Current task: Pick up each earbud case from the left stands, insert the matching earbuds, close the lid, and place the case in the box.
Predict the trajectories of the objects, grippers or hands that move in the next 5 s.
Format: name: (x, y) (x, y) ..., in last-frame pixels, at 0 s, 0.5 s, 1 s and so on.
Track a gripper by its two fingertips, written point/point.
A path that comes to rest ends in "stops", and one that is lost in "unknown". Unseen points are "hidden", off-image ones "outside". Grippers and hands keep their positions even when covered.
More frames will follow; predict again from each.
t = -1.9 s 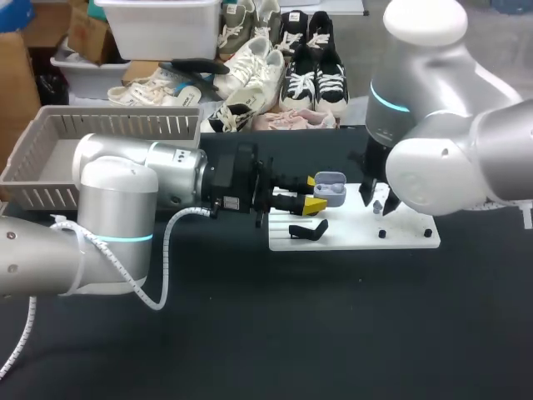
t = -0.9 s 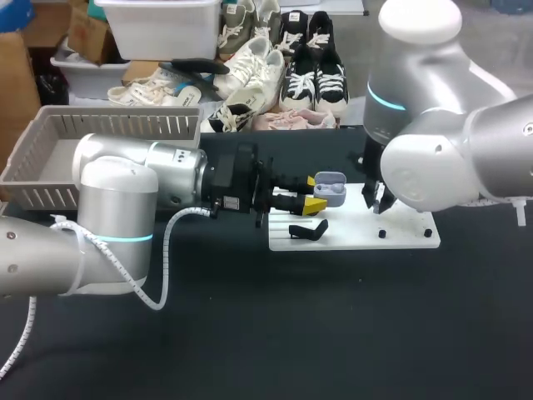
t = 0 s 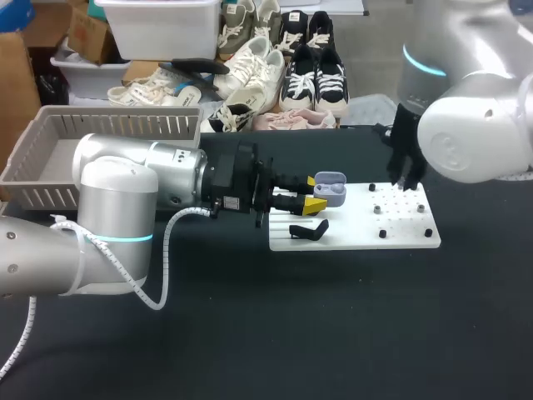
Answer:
lavender earbud: (401, 183) (416, 157) (429, 162) (422, 160) (385, 150) (355, 156) (333, 165) (323, 169) (323, 173) stops
robot's right gripper: (399, 184)/(406, 187) (414, 157)/(423, 161) (426, 162)/(435, 163) (425, 161)/(435, 162) (382, 148)/(391, 146) (343, 157)/(352, 154) (327, 167)/(336, 165) (318, 171)/(327, 170) (319, 174)/(328, 173) stops

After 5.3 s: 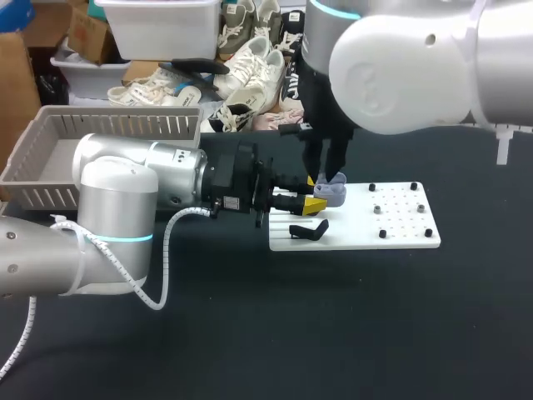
robot's right gripper: (317, 179)/(326, 178) (319, 180)/(327, 179) (321, 182)/(329, 181) (320, 183)/(329, 182) (321, 187)/(329, 186) (306, 180)/(340, 176) (339, 150)/(395, 149) (341, 161)/(395, 160) (335, 174)/(390, 171) (339, 173)/(395, 171) (346, 147)/(403, 150)

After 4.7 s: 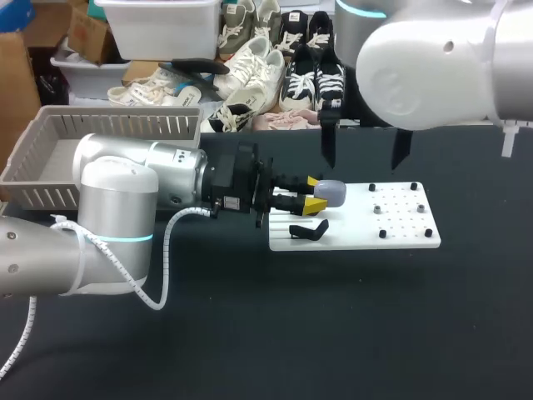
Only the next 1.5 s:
lavender earbud case: (330, 193) (330, 193) (269, 160) (209, 127)
robot's left gripper: (326, 191)/(325, 202) (326, 191)/(325, 202) (287, 161)/(287, 172) (202, 126)/(206, 136)
robot's right gripper: (337, 165)/(392, 165) (354, 140)/(412, 145) (376, 139)/(435, 148) (377, 139)/(436, 148)

